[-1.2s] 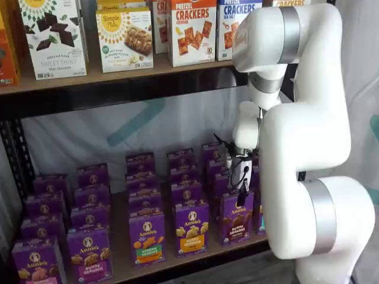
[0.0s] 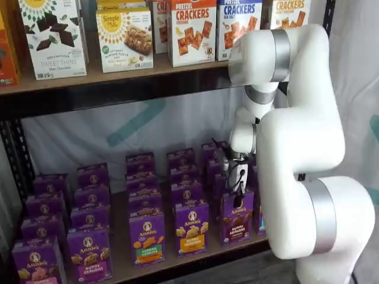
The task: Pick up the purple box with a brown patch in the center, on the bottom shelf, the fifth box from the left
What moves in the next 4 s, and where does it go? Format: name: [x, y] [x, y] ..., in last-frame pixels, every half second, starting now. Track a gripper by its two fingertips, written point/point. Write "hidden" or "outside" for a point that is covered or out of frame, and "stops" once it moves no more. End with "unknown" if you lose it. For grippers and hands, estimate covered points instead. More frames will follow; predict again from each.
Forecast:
robot gripper: [237, 208]/[232, 197] [237, 211]/[231, 199] [238, 214]/[230, 202] [238, 216]/[229, 203] [237, 217]/[229, 204] [235, 217]/[229, 206] [234, 215]/[230, 208] stops

